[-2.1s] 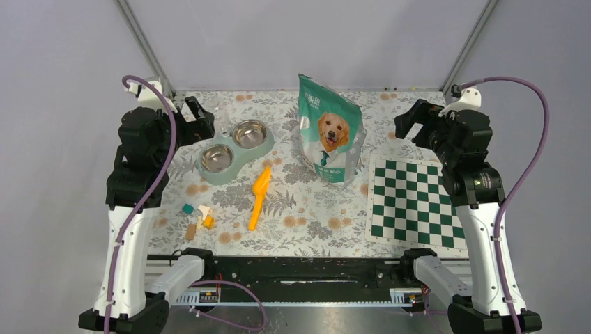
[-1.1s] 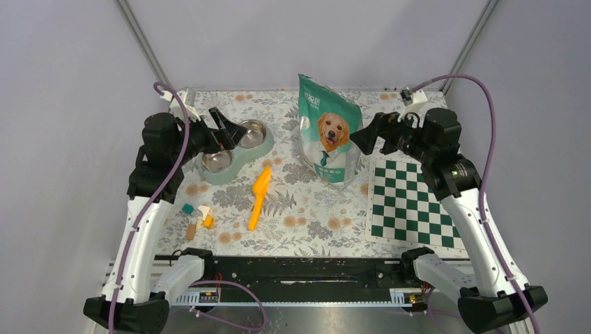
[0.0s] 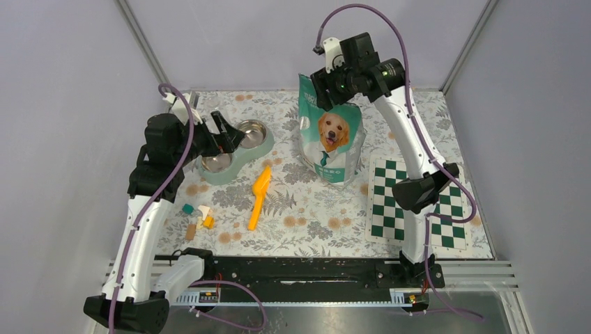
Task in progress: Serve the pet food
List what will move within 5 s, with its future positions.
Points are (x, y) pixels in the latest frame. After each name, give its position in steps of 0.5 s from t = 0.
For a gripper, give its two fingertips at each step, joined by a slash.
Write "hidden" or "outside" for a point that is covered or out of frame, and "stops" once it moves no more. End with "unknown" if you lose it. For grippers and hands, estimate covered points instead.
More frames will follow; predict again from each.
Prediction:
green dog food bag: (330, 135) (327, 138) (317, 153) (315, 155) stops
robot's left gripper: (220, 136)/(244, 133) (219, 136)/(243, 133) (221, 136)/(245, 132) (232, 136)/(253, 132) (268, 131)/(281, 126) (289, 129)/(299, 124) (297, 126)/(306, 121) stops
robot's right gripper: (318, 105)/(334, 95) (321, 106)/(321, 106) (323, 114)/(323, 114) (322, 96)/(349, 94) (325, 112)/(331, 112) (322, 125)/(323, 124) (321, 125)/(329, 125) (321, 118)/(323, 118) (319, 118)/(320, 118) (318, 118)/(321, 118) (314, 109)/(320, 110)

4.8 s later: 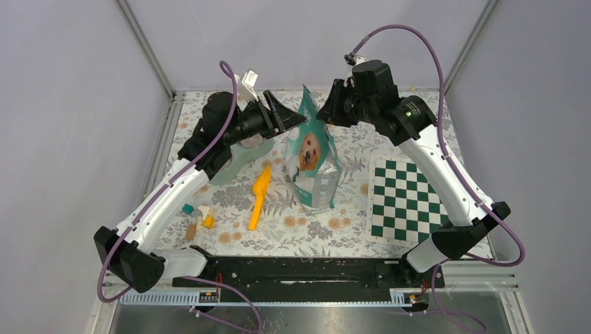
robot's left gripper: (299, 123)/(307, 119) (298, 123)/(307, 119) (298, 123)/(306, 120) (297, 121)/(306, 118) (297, 122)/(307, 118) (298, 122)/(308, 118) (301, 122)/(309, 117) (303, 122)/(312, 117) (311, 125)/(320, 119) (319, 128)/(325, 125) (321, 127)/(326, 124)
robot's right gripper: (318, 116)/(321, 116) (317, 105)/(318, 106) (318, 108)/(318, 108) (317, 113)/(322, 114) (322, 117)/(325, 117) (323, 117)/(325, 117) (326, 125)/(329, 125) (326, 132)/(329, 132) (324, 131)/(325, 131) stops

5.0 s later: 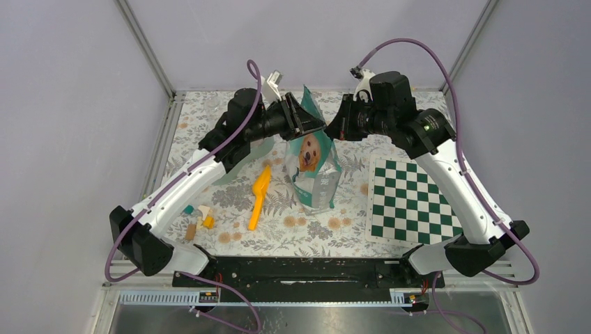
green dog food bag: (313, 157) (313, 157) (313, 157) (314, 156) (315, 154) (314, 153) (314, 154) (326, 149) (337, 139) (337, 134) (343, 130)
robot's left gripper: (321, 127)/(326, 124) (320, 125)/(321, 125) (314, 127)/(314, 127) (315, 123)/(322, 120) (316, 122)/(316, 121) (288, 116)/(296, 114) (288, 111)/(306, 108) (285, 102)/(304, 98) (270, 100)/(290, 95) (275, 109)/(294, 104) (260, 131)/(282, 126)
robot's right gripper: (325, 133)/(325, 133) (325, 132)/(325, 132) (326, 132)/(326, 132) (323, 128)/(325, 128) (329, 125)/(329, 125) (332, 117)/(341, 117) (321, 117)/(333, 116) (336, 104)/(336, 104) (346, 91)/(346, 91) (347, 91)/(347, 91) (345, 70)/(369, 72)

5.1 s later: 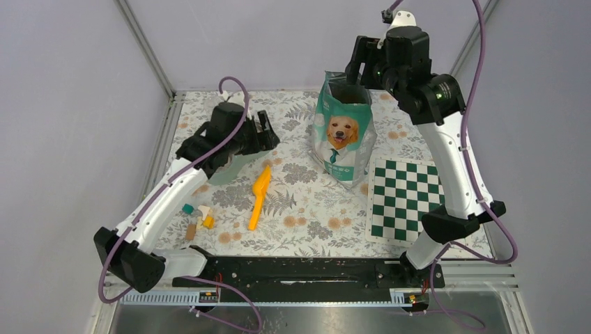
orange plastic scoop: (260, 195) (260, 195) (259, 195) (267, 190) (273, 156) (281, 156) (289, 149) (314, 116) (316, 97) (313, 87) (308, 89)
robot's left gripper: (256, 144)/(278, 140) (247, 189)/(268, 186) (254, 178)/(263, 176) (258, 175)/(259, 175) (268, 125)/(269, 125) (285, 131)/(286, 131) (285, 129)/(297, 138) (264, 104)/(282, 105) (278, 96)/(282, 92) (282, 96)/(285, 92) (278, 93)/(281, 88)
robot's right gripper: (347, 69)/(372, 71) (361, 89)/(385, 89) (361, 111)/(385, 110) (364, 114)/(387, 114) (319, 134)/(335, 130) (293, 129)/(309, 125) (302, 122)/(302, 122) (347, 89)/(347, 89) (350, 84)/(350, 84) (345, 85)/(345, 85) (340, 86)/(340, 86)

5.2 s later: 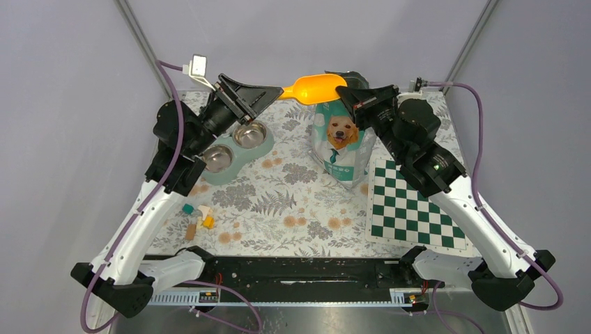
green dog food bag: (344, 129) (344, 129) (344, 129) (344, 129) (343, 129) (343, 129) (338, 132) (333, 138) (325, 147) (317, 155) (308, 164)
orange plastic scoop: (306, 90) (306, 90) (301, 89) (285, 88) (277, 96) (275, 103) (276, 105) (280, 107) (274, 127) (265, 151) (255, 175)
robot's left gripper: (278, 92)/(282, 88) (280, 93)/(284, 89) (281, 92)/(283, 90) (261, 90)/(265, 89) (258, 96)/(263, 95) (256, 104)/(261, 103) (256, 104)/(261, 103) (259, 107)/(264, 107) (257, 126)/(261, 126) (253, 148)/(257, 146) (249, 180)/(253, 178)
robot's right gripper: (339, 88)/(339, 88) (338, 88)/(338, 88) (338, 88)/(338, 90) (359, 74)/(381, 85) (350, 75)/(376, 75) (358, 93)/(359, 93) (361, 84)/(361, 84) (340, 100)/(340, 100) (323, 120)/(323, 120) (296, 145)/(296, 145) (278, 164)/(278, 164)

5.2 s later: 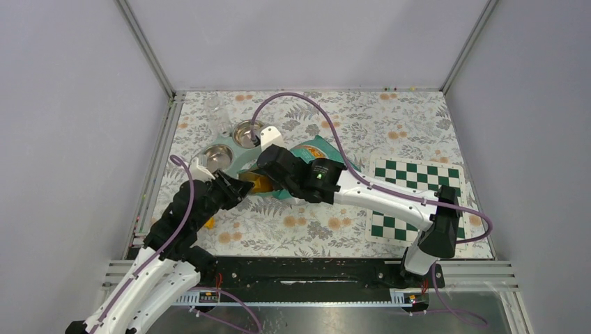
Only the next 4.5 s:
green dog food bag: (305, 168) (304, 168) (311, 162) (317, 156) (322, 152) (326, 149) (326, 149) (325, 147) stops
orange plastic scoop: (251, 185) (262, 186) (268, 170) (270, 156) (270, 146) (267, 141) (266, 138) (269, 131) (258, 116) (229, 110)
robot's left gripper: (248, 185)/(252, 183) (259, 181)/(262, 178) (270, 165)/(272, 162) (257, 147)/(259, 145) (251, 150)/(253, 147) (244, 143)/(245, 140) (244, 144)/(244, 140) (246, 139)/(245, 135) (238, 128)/(236, 124) (204, 114)/(202, 110)
robot's right gripper: (275, 170)/(275, 170) (270, 173)/(270, 173) (282, 161)/(282, 161) (301, 135)/(301, 135) (304, 135)/(304, 135) (315, 130)/(315, 130) (318, 125)/(318, 125) (316, 122)/(316, 122) (321, 118)/(321, 118) (328, 114)/(328, 114)

